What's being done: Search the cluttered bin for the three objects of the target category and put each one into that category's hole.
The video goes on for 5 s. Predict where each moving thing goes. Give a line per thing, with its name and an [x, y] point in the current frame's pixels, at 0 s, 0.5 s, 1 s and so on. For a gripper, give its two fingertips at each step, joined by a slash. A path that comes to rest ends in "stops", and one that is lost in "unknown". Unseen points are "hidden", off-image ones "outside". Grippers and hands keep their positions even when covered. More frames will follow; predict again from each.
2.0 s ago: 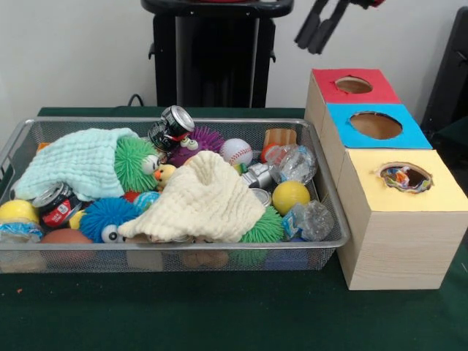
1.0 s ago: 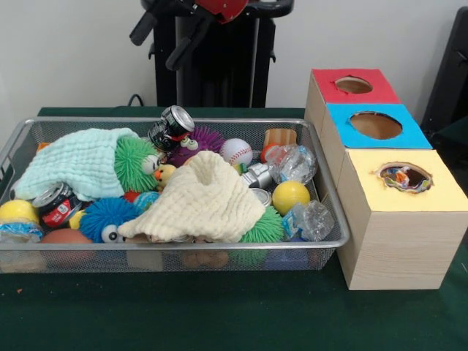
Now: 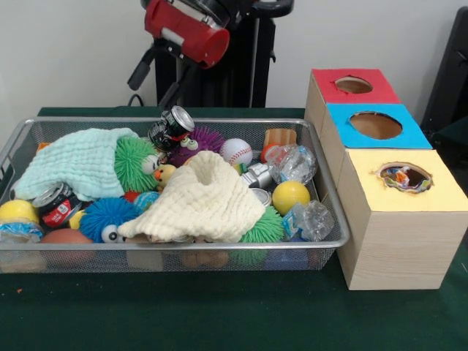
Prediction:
light blue cloth: [75, 164] [75, 164] [75, 164] [75, 164] [75, 164] [76, 164] [79, 163] [91, 160] [147, 144] [209, 127] [213, 136]
green spiky ball with eyes: [135, 165] [135, 165] [135, 165] [135, 165] [135, 165] [137, 167] [139, 168] [146, 163] [193, 143] [247, 124] [245, 137]
crushed black soda can: [171, 129] [171, 129] [171, 129] [171, 129] [171, 129] [171, 129] [172, 129] [176, 127] [202, 126] [246, 133] [263, 138]
gripper: [154, 99]/[130, 83] [157, 121]/[135, 107] [155, 117]/[134, 103] [139, 113]/[119, 99] [110, 122]/[91, 108] [114, 146]/[95, 134] [119, 159]/[105, 152] [116, 155]/[116, 155] [175, 117]/[175, 117] [232, 88]/[232, 88] [227, 87]/[227, 87]

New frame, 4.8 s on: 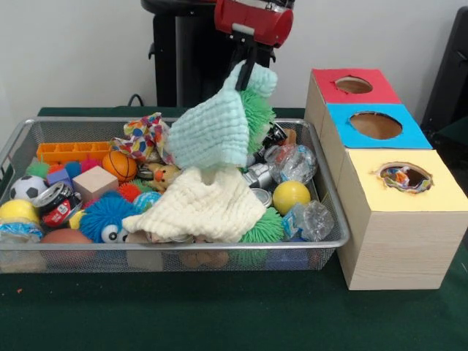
light blue cloth: [217, 125] [208, 153] [204, 165] stops
green spiky ball with eyes: [250, 122] [239, 159] [234, 174] stops
crumpled polka-dot paper: [145, 140] [146, 140] [146, 140] [146, 140] [146, 140] [146, 140] [147, 141] [152, 141] [165, 143] [172, 137] [190, 122]
gripper: [231, 84]/[231, 84] [237, 92]/[213, 85] [244, 81]/[215, 74] [253, 65]/[224, 57] [211, 91]/[187, 80] [165, 119]/[143, 106] [139, 137]/[120, 124] [144, 144]/[126, 131] [159, 143]/[154, 140] [161, 138]/[161, 138] [196, 103]/[196, 103]

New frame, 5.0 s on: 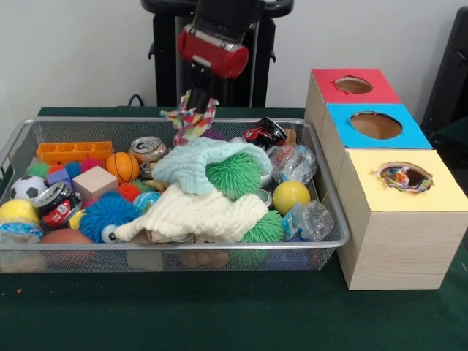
crumpled polka-dot paper: [192, 120] [239, 70] [277, 37] [324, 19] [362, 34] [378, 74] [395, 110] [408, 134] [401, 152] [397, 164] [399, 172]
gripper: [196, 103]/[196, 103] [228, 53]/[228, 53] [255, 11]/[255, 11] outside outside [362, 40]/[362, 40] [384, 83]/[384, 83] [400, 109]/[400, 109] [393, 125]/[393, 125] [387, 142]/[387, 142] [389, 155]/[389, 155]

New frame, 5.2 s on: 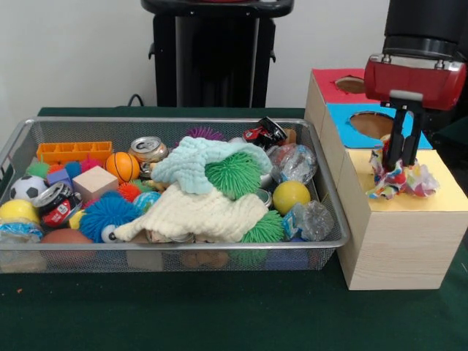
crumpled polka-dot paper: [400, 174] [406, 173] [407, 172] [404, 170] [398, 174] [401, 178] hidden hidden [398, 185] stops
gripper: [395, 161]/[395, 161] [416, 174]/[416, 174] [407, 178]/[407, 178] [400, 164]/[400, 164] [385, 178]/[385, 178] [389, 189]/[389, 189] [381, 219]/[381, 219] [382, 221]/[382, 221] [383, 201]/[383, 201] [393, 170]/[390, 169] [398, 161]/[368, 151]

